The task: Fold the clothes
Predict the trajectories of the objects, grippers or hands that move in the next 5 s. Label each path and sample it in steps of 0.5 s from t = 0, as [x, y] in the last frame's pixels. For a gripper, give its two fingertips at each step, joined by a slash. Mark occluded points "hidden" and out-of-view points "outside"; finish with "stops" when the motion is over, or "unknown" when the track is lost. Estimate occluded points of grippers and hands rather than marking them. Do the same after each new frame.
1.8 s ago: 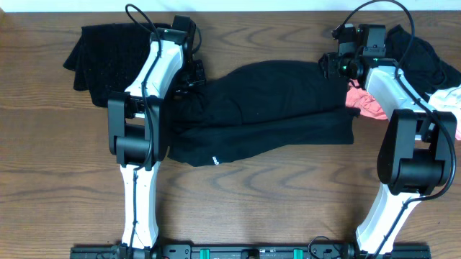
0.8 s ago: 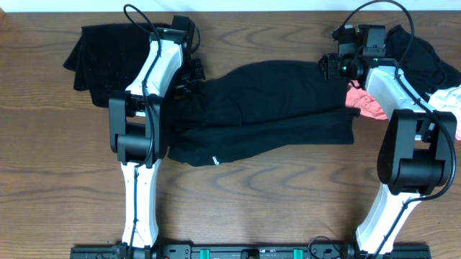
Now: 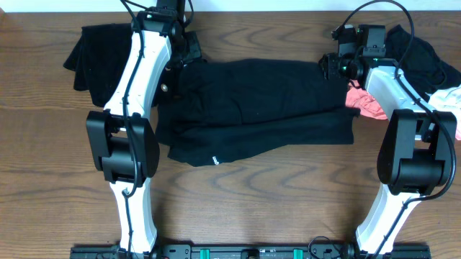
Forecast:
black pants with white logo: [251, 109] [251, 109] [251, 109] [251, 109] [251, 109] [250, 111] [249, 114] [248, 117] [248, 121] stops
robot's left gripper: [187, 58]/[188, 58] [187, 58]/[188, 58] [186, 58]/[187, 58] [186, 59]/[186, 59] [186, 59]/[186, 59] [181, 59]/[181, 59] [164, 48]/[165, 48] [162, 76]/[162, 76] [169, 105]/[170, 105] [168, 127]/[169, 127] [155, 127]/[174, 126]
robot's right gripper: [321, 62]/[335, 60] [321, 60]/[335, 58] [329, 65]/[345, 64] [332, 69]/[347, 68] [337, 68]/[340, 68] [341, 60]/[341, 60] [366, 44]/[366, 44] [365, 77]/[365, 77] [368, 97]/[368, 97] [362, 115]/[362, 115] [354, 105]/[375, 108]

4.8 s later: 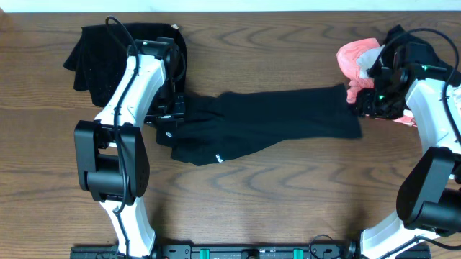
black pants with white logo: [250, 124] [250, 124] [249, 124] [249, 124] [250, 124] [252, 120] [254, 116] stops
robot's left gripper: [157, 127]/[175, 126] [153, 116]/[173, 115] [146, 88]/[167, 86] stops
robot's right gripper: [355, 111]/[372, 113] [352, 107]/[371, 110] [352, 105]/[368, 109] [332, 105]/[345, 105] [336, 100]/[337, 100] [342, 75]/[342, 75] [346, 55]/[348, 55] [326, 77]/[357, 78] [332, 91]/[359, 96] [329, 102]/[352, 106] [336, 103]/[345, 105]

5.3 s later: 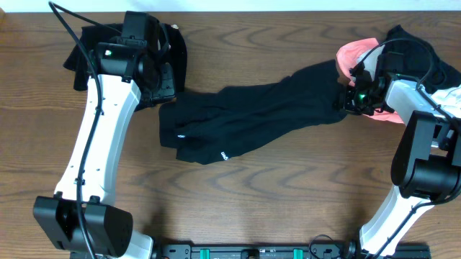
black pants with white logo: [254, 114] [243, 116] [233, 119] [226, 121] [225, 122] [226, 122] stops
robot's left gripper: [145, 91]/[167, 89] [145, 91]/[167, 89] [139, 89]/[160, 85] [124, 86]/[145, 80] [125, 86]/[146, 80] [125, 86]/[146, 80] [125, 86]/[146, 80] [125, 87]/[146, 80] [125, 86]/[146, 80] [128, 90]/[149, 84] [160, 129]/[178, 123]
robot's right gripper: [336, 105]/[336, 105] [340, 85]/[341, 85] [293, 101]/[294, 100] [264, 105]/[265, 105] [245, 123]/[263, 107] [259, 98]/[278, 88] [256, 100]/[275, 92] [261, 91]/[265, 90] [242, 93]/[242, 92] [222, 99]/[244, 85] [247, 86]/[271, 76]

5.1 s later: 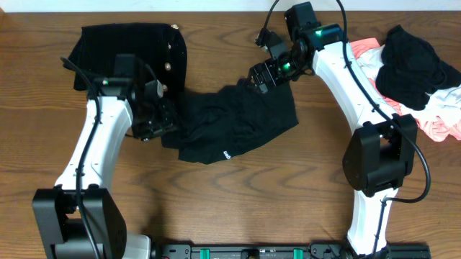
robot's left gripper: [163, 133]/[180, 127] [146, 135]/[167, 128] [164, 135]/[182, 130] [174, 128]/[188, 126] [185, 128]/[197, 126] [179, 128]/[189, 127] [198, 134]/[204, 135] [177, 138]/[178, 138] [163, 127]/[168, 126] [155, 133]/[172, 129] [164, 133]/[180, 129]
robot's right gripper: [247, 87]/[271, 76] [247, 89]/[271, 79] [247, 91]/[271, 80] [258, 87]/[282, 78] [260, 86]/[284, 77] [261, 87]/[284, 78] stops

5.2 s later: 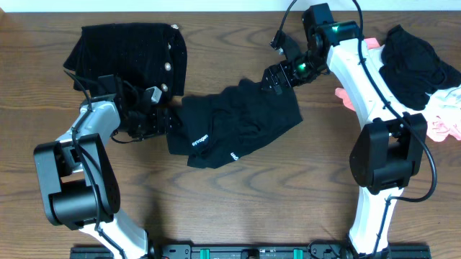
black pants with white logo: [235, 122] [236, 122] [238, 122] [243, 123] [234, 124] [204, 129] [206, 122] [209, 120] [216, 118] [223, 117] [230, 116]
robot's left gripper: [165, 129]/[181, 126] [181, 128]/[194, 126] [188, 127]/[198, 126] [201, 132]/[202, 132] [186, 134]/[186, 134] [152, 136]/[153, 135] [168, 110]/[168, 110] [169, 105]/[170, 105] [193, 97]/[194, 97] [216, 93]/[217, 94] [242, 109]/[243, 109]
robot's right gripper: [261, 90]/[285, 81] [261, 90]/[285, 81] [261, 90]/[285, 81] [261, 90]/[285, 81] [261, 89]/[285, 81] [262, 90]/[285, 81] [265, 90]/[287, 82] [268, 99]/[268, 99] [253, 100]/[253, 100] [251, 117]/[251, 117] [251, 117]/[251, 117]

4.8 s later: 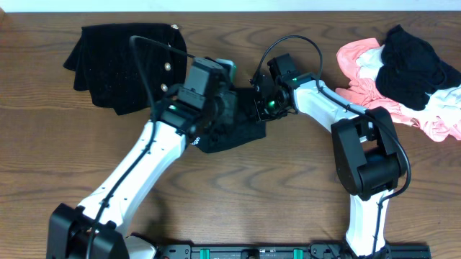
black pants with white logo: [228, 117] [233, 116] [234, 115] [234, 115] [234, 114] [234, 114] [234, 114] [234, 114] [236, 114] [244, 115] [255, 120]
robot's left gripper: [231, 100]/[232, 100] [248, 114]/[249, 114] [253, 105]/[253, 105] [247, 99]/[278, 110] [163, 65]/[203, 66] [136, 88]/[174, 82] [136, 90]/[174, 84] [136, 90]/[174, 84] [136, 91]/[174, 85] [140, 94]/[177, 88] [141, 95]/[178, 89]
robot's right gripper: [251, 118]/[251, 118] [257, 113]/[257, 113] [276, 80]/[276, 80] [290, 67]/[290, 67] [278, 81]/[279, 81] [245, 110]/[257, 93] [239, 110]/[245, 85] [235, 116]/[239, 96] [241, 113]/[241, 113] [272, 117]/[272, 117] [291, 131]/[291, 131]

